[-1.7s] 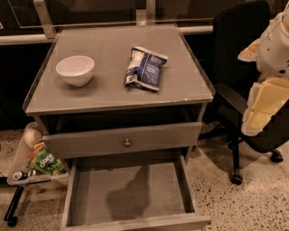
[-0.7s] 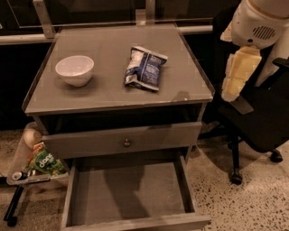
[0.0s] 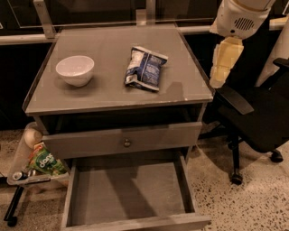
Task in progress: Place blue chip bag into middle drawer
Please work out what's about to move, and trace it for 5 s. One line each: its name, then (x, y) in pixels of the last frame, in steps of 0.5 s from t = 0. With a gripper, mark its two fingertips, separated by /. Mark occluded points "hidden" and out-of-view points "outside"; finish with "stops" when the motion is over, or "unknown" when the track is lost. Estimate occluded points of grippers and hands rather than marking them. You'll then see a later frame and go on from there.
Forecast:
robot gripper with yellow fingers: (215, 86)/(211, 31) (196, 73)/(194, 26) (183, 70)/(183, 28) (172, 73)/(173, 33) (162, 75)/(164, 37) (156, 79)/(159, 43) (150, 84)/(153, 48) (149, 83)/(152, 48) (145, 82)/(148, 47) (143, 85)/(147, 51) (142, 87)/(146, 60)

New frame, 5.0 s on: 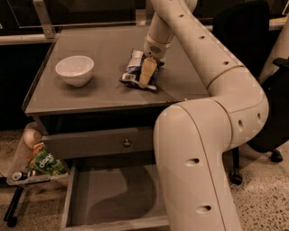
blue chip bag: (142, 71) (143, 71) (143, 69) (146, 67) (149, 68) (152, 72) (157, 84) (161, 91) (160, 105) (157, 126) (154, 150)
robot gripper with yellow fingers: (142, 87)/(146, 60) (143, 86)/(146, 69) (143, 84)/(146, 70) (146, 81)/(149, 69) (150, 82)/(153, 71) (153, 87)/(156, 75) (157, 100)/(161, 87) (160, 108)/(164, 94) (158, 121)/(162, 108) (155, 142)/(160, 129) (152, 164)/(156, 152)

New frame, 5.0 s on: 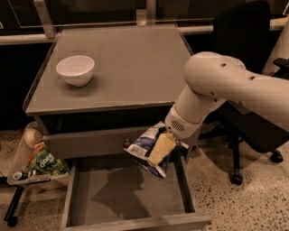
blue chip bag: (154, 150) (152, 154) (148, 171) (141, 183) (138, 188) (135, 188) (132, 186) (129, 185) (128, 185) (127, 186) (126, 189)
robot gripper with yellow fingers: (152, 164)/(156, 152) (149, 168)/(154, 156) (143, 184)/(148, 174) (136, 195)/(140, 185) (132, 199)/(136, 190) (129, 197)/(133, 189) (125, 193)/(129, 186) (122, 192)/(126, 185) (121, 191)/(125, 185) (120, 191)/(125, 185) (118, 192)/(125, 183)

